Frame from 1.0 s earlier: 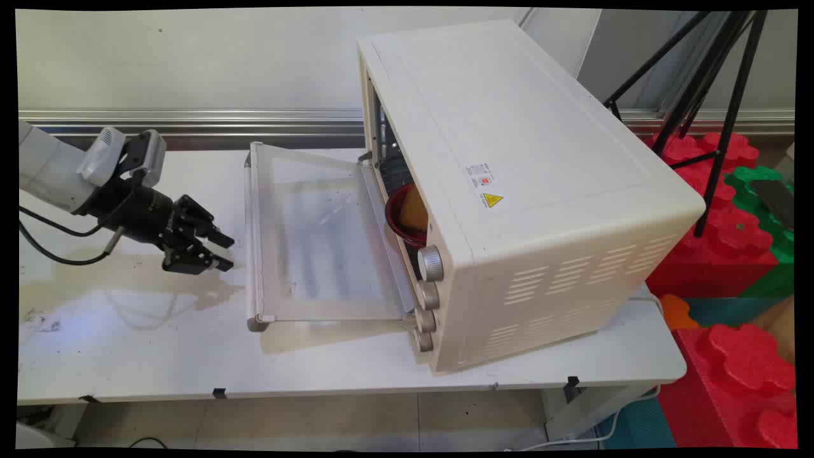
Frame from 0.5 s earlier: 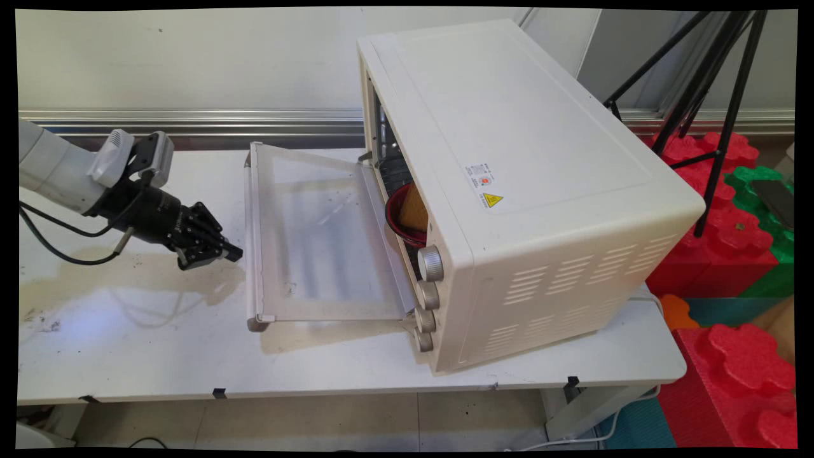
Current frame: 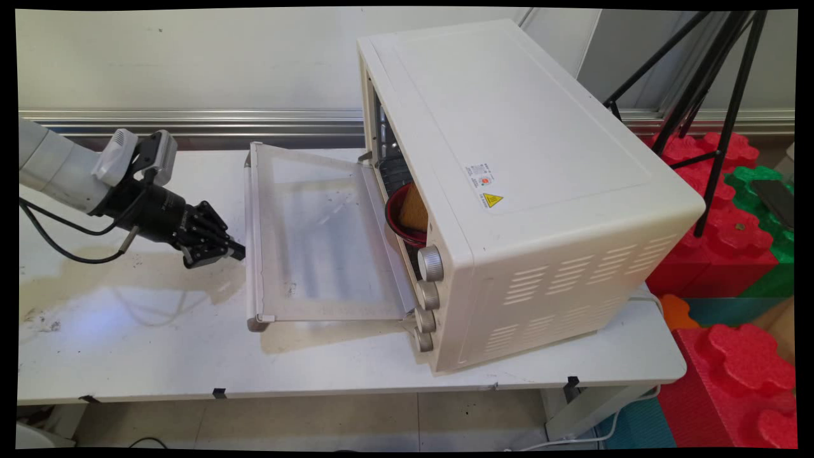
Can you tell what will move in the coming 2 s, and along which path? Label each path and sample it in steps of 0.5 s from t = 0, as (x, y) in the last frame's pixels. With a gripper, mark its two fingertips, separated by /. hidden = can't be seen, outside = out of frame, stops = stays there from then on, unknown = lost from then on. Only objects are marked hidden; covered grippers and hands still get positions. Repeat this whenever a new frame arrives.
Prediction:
glass oven door with handle: (319, 235) (321, 231) (325, 222) (339, 206) (376, 190)
black robot gripper: (246, 249)/(243, 257) (255, 245)/(252, 252) (262, 233)/(260, 241) (294, 211)/(291, 219) (318, 195)/(315, 202)

